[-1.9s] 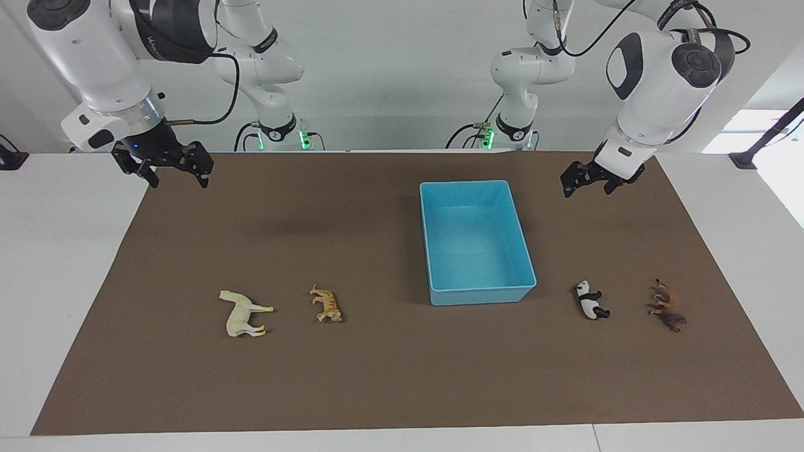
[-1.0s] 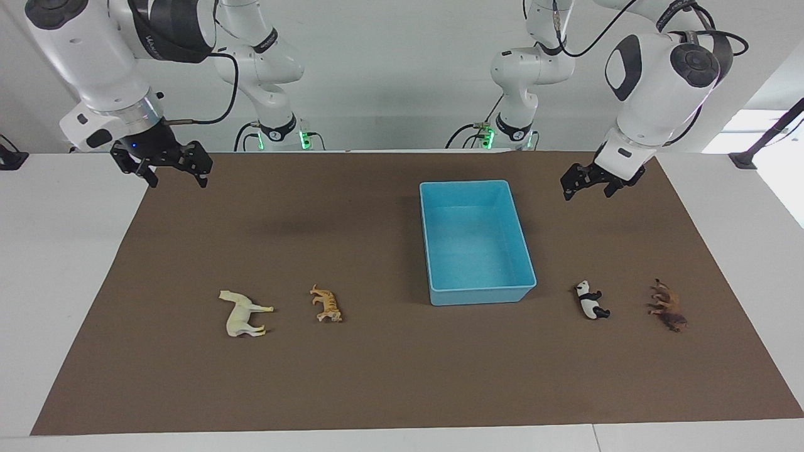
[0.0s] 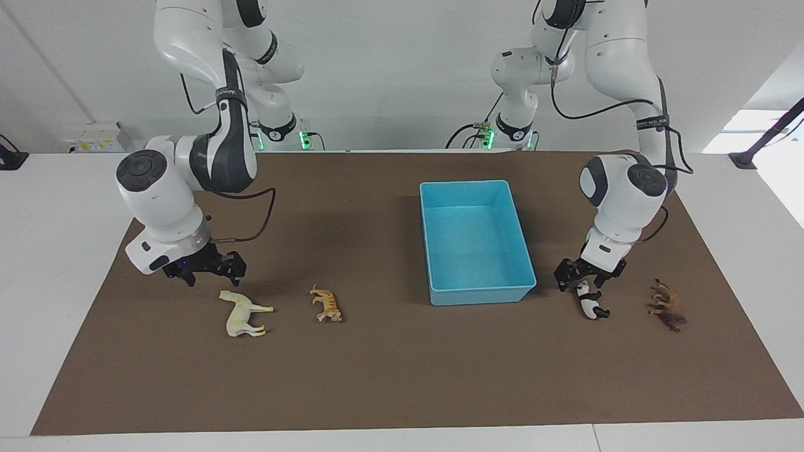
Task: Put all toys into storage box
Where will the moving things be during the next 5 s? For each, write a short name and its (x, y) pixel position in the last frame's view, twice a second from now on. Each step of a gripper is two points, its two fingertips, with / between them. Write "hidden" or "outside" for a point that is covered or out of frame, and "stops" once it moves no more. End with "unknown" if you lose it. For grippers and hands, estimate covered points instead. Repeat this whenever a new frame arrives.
cream toy horse: (242, 314) (242, 314) (242, 314) (242, 315) (234, 319) (232, 324) (234, 325) (239, 324) (255, 310) (335, 275) (484, 219)
toy panda: (590, 301) (590, 302) (590, 303) (583, 292) (484, 248) (450, 250) stops
robot's left gripper: (564, 294)/(597, 291) (574, 297)/(606, 293) (577, 299)/(596, 296) (570, 286)/(589, 281) (470, 236)/(493, 229) (517, 243)/(551, 231) (659, 284)/(694, 274) (678, 334)/(710, 323) (677, 332)/(708, 321) (670, 332)/(693, 324) (667, 328)/(681, 323)
robot's right gripper: (196, 291)/(237, 291) (206, 306)/(245, 306) (217, 312)/(255, 311) (218, 313)/(255, 311) (222, 318)/(251, 316) (217, 328)/(245, 327) (222, 331)/(248, 330) (230, 331)/(248, 330) (232, 323)/(248, 322) (382, 261)/(399, 259) (479, 233)/(494, 229)

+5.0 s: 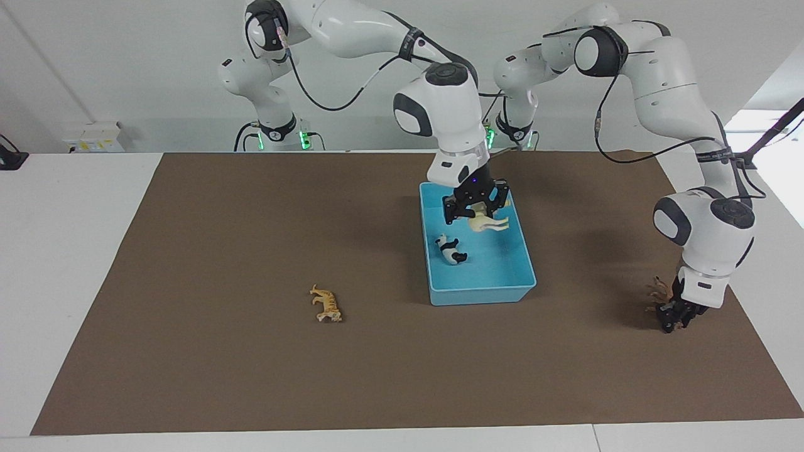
cream toy horse: (484, 218) (484, 248) stops
orange toy tiger: (327, 304) (327, 304) (327, 304) (327, 304) (327, 304) (327, 305) (346, 295) (388, 283) (434, 280) (475, 277) (475, 277)
brown toy lion: (663, 303) (623, 262) (522, 234) (477, 234) (450, 231) stops
robot's left gripper: (668, 328)/(681, 323) (630, 295)/(642, 288) (527, 268)/(539, 259) (469, 258)/(487, 246) (503, 240)/(532, 224) (564, 198)/(600, 191) (568, 193)/(605, 187) (567, 193)/(603, 187) (568, 193)/(605, 187) (570, 191)/(606, 185) (569, 194)/(607, 191)
robot's right gripper: (479, 232)/(494, 228) (457, 226)/(495, 222) (363, 277)/(404, 273) (315, 310)/(354, 303) (297, 318)/(335, 310) (305, 315)/(338, 306) (327, 307)/(339, 303) (421, 265)/(434, 263) (457, 249)/(482, 246) (365, 236)/(410, 233) (195, 273)/(243, 265)

